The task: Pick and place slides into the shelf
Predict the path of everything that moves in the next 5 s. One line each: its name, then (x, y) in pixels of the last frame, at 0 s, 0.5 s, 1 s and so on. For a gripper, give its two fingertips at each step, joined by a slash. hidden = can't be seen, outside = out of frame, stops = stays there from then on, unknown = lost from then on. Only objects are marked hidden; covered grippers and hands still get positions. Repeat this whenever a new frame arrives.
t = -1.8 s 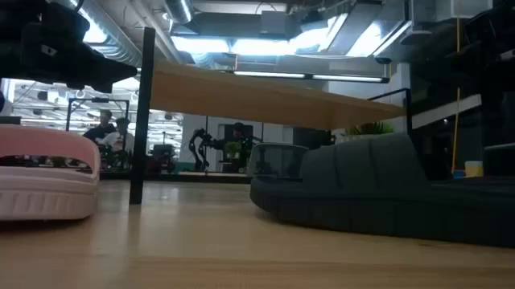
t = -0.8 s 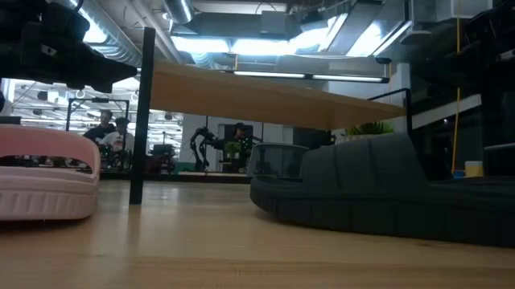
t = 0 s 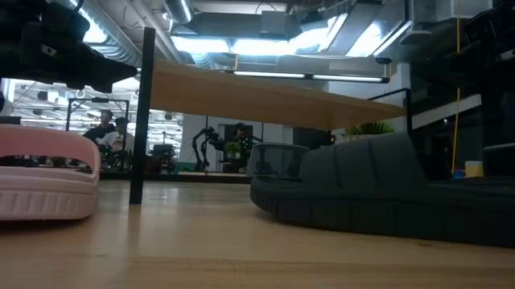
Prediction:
robot's left gripper: (134, 70)/(134, 70) (134, 70)/(134, 70) (134, 70)/(134, 70) (134, 70)/(134, 70) (134, 70)/(134, 70) (134, 70)/(134, 70) (133, 69)/(133, 69) (134, 68)/(134, 68) (120, 52)/(120, 52) (119, 49)/(119, 49) (113, 33)/(113, 33)
robot's right gripper: (405, 64)/(405, 65) (405, 64)/(405, 65) (405, 64)/(405, 65) (405, 64)/(405, 65) (405, 64)/(405, 64) (405, 60)/(405, 61) (405, 58)/(405, 58) (407, 57)/(406, 58) (407, 56)/(406, 57) (407, 55)/(406, 55) (425, 24)/(424, 24)

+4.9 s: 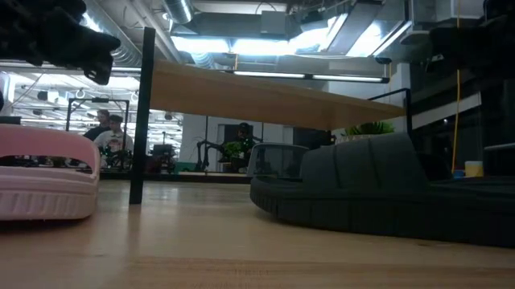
black slide sandal: (443, 178) (443, 178) (443, 178) (443, 178) (443, 178) (443, 178) (443, 178) (443, 178) (443, 178) (444, 176) (447, 167)
robot's left gripper: (116, 40)/(116, 40) (121, 22)/(121, 22) (104, 23)/(104, 23) (97, 18)/(97, 18) stops
robot's right gripper: (424, 29)/(423, 30) (405, 29)/(405, 29) (395, 50)/(395, 50) (400, 42)/(400, 42) (405, 92)/(405, 92) (408, 114)/(403, 111) (414, 136)/(404, 127) (400, 160)/(393, 147) (395, 161)/(389, 149) (396, 158)/(396, 157) (398, 149)/(397, 149)

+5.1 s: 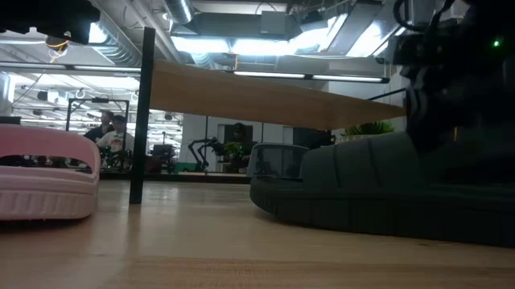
black slide sandal: (447, 165) (449, 134) (450, 104) (447, 81) (443, 71) (428, 39) (405, 20) (393, 32) (382, 44) (371, 56) (364, 72)
robot's left gripper: (96, 18)/(96, 18) (96, 21)/(96, 21) (96, 25)/(96, 25) (96, 25)/(96, 25) (96, 25)/(96, 25) (96, 25)/(96, 25) (96, 26)/(96, 26) (95, 28)/(95, 28) stops
robot's right gripper: (397, 143)/(396, 142) (400, 127)/(400, 126) (412, 103)/(411, 102) (429, 51)/(428, 51) (425, 51)/(424, 51) (416, 3)/(415, 3) outside (371, 19)/(371, 18) (357, 10)/(357, 9) (345, 48)/(345, 48) (336, 61)/(336, 60)

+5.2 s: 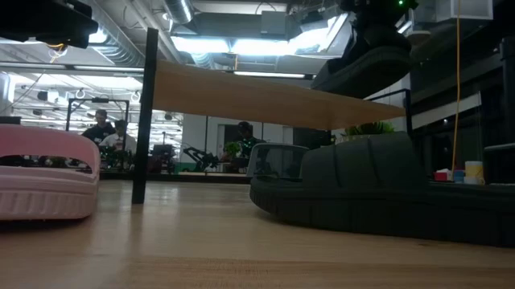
black slide sandal: (361, 74) (355, 71) (356, 71) (355, 74) (356, 81) (359, 82) (360, 83) (361, 84) (364, 87) stops
robot's right gripper: (336, 62)/(336, 61) (330, 58)/(330, 57) (329, 59)/(329, 58) (327, 65)/(326, 65) (326, 71)/(326, 70) (329, 73)/(329, 72) (330, 74)/(330, 73) (331, 74)/(331, 74) (334, 76)/(334, 76) stops

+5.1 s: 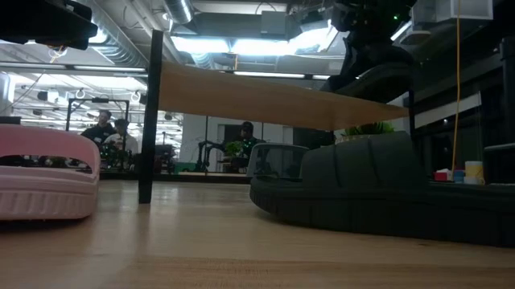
robot's right gripper: (337, 78)/(336, 77) (337, 78)/(336, 77) (340, 82)/(336, 75) (343, 82)/(339, 76) (343, 82)/(339, 75) (342, 80)/(338, 74) (344, 64)/(340, 59) (351, 44)/(348, 43) (357, 49)/(356, 49) (364, 66)/(363, 66) (367, 61)/(367, 61)

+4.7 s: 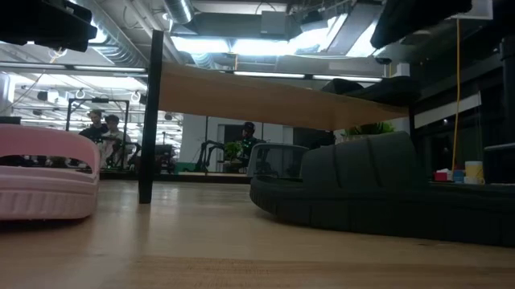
black slide sandal: (391, 194) (391, 194) (391, 194) (391, 194) (391, 194) (391, 194) (389, 195) (386, 197) (385, 198) (385, 196) (385, 175)
robot's left gripper: (94, 36)/(94, 36) (86, 36)/(86, 36) (85, 41)/(85, 41) stops
robot's right gripper: (365, 47)/(364, 47) (367, 76)/(366, 76) (370, 69)/(369, 68) (395, 94)/(394, 94) (405, 115)/(383, 104) (401, 156)/(373, 137) (383, 145)/(363, 130) (366, 147)/(348, 133) (360, 169)/(342, 154) (351, 161)/(342, 154) (338, 145)/(336, 143)

